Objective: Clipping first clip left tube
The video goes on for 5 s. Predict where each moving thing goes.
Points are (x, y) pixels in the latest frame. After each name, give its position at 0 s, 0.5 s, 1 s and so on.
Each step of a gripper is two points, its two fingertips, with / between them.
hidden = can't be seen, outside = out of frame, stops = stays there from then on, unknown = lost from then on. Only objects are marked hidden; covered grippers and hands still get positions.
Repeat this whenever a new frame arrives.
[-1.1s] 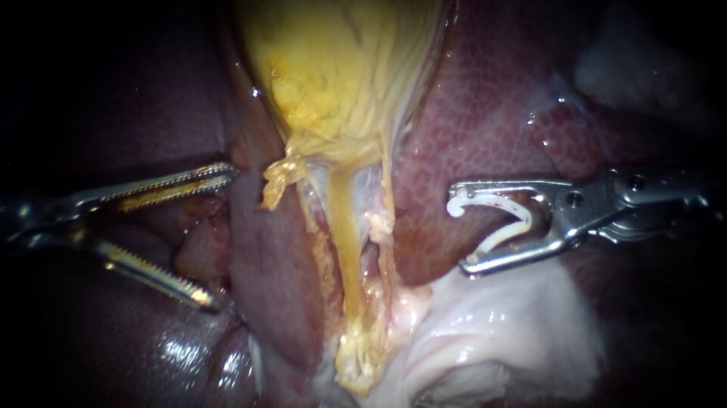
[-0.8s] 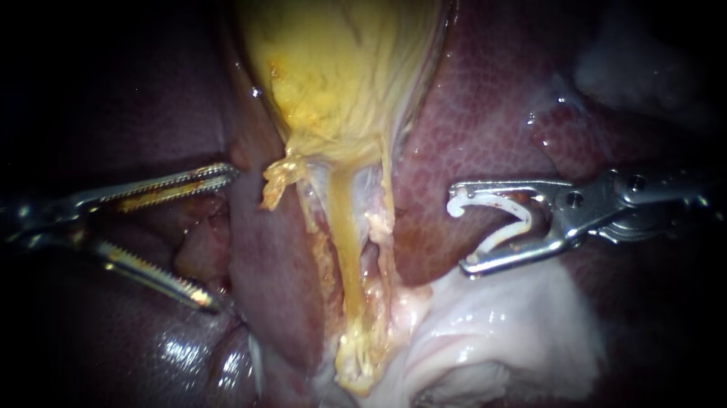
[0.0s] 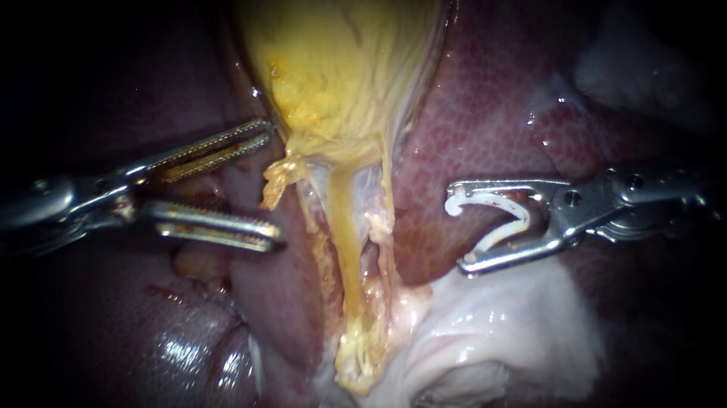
white surgical clip: (491, 224) (491, 224) (491, 224) (491, 224) (486, 228) (432, 250) (402, 267) (372, 283) (359, 305) (350, 322) (340, 335)
yellow gallbladder with duct: (341, 100) (342, 100) (340, 99) (334, 97) (318, 94) (320, 96) (320, 98) (320, 100) (320, 99) (316, 96) (311, 93)
left gripper: (273, 128)/(282, 240) (289, 136)/(306, 198) (294, 154)/(299, 163) (276, 147)/(279, 156) (232, 134)/(235, 142) (237, 138)/(241, 145) (238, 142)/(241, 150) (238, 147)/(242, 154) (236, 144)/(240, 152) (233, 137)/(236, 145) (229, 129)/(233, 137)
right gripper: (449, 188)/(460, 267) (448, 187)/(459, 266) (448, 187)/(459, 266) (448, 187)/(459, 266) (445, 190)/(459, 272) (392, 216)/(401, 294) (366, 233)/(368, 306) (340, 250)/(335, 318) (331, 273)/(326, 342) (322, 294)/(322, 361) (310, 313)/(317, 375)

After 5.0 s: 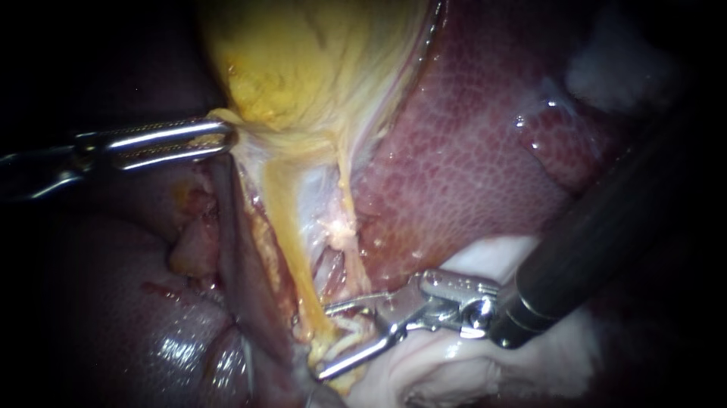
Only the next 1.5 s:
white surgical clip: (340, 335) (311, 330) (303, 330) (312, 337)
left gripper: (229, 129)/(233, 137) (245, 133)/(249, 141) stops
right gripper: (310, 313)/(317, 375) (271, 312)/(298, 368) (264, 312)/(291, 368) (276, 318)/(301, 374)

